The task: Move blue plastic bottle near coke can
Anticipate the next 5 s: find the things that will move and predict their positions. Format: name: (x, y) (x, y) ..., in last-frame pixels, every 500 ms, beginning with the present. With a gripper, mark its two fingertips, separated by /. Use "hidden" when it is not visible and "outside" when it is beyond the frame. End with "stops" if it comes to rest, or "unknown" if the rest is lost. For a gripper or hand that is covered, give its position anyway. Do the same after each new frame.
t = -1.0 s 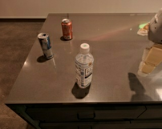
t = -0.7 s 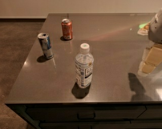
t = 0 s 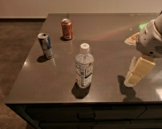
clear plastic bottle with blue label: (84, 67) (84, 67) (84, 67) (84, 67) (84, 66) (84, 65) (85, 56) (86, 44) (85, 30) (79, 25) (74, 24)
robot gripper: (128, 84)/(126, 42) (109, 85)/(112, 44) (93, 79)/(102, 42) (86, 78)/(96, 43) (82, 74)/(91, 47) (80, 70)/(86, 52) (79, 60)/(85, 45) (80, 47)/(85, 33) (79, 32)/(84, 20) (73, 26)/(78, 16) (67, 24)/(73, 15)

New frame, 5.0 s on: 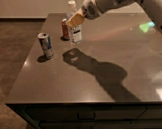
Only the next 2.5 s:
clear plastic bottle with blue label: (74, 24) (74, 24) (75, 26) (75, 28) (74, 29) (74, 29)
robot gripper: (67, 24)/(73, 15) (67, 24)/(73, 15) (69, 25)/(74, 17) (69, 27)/(74, 19) (68, 28)/(75, 19) (68, 29)/(75, 19)

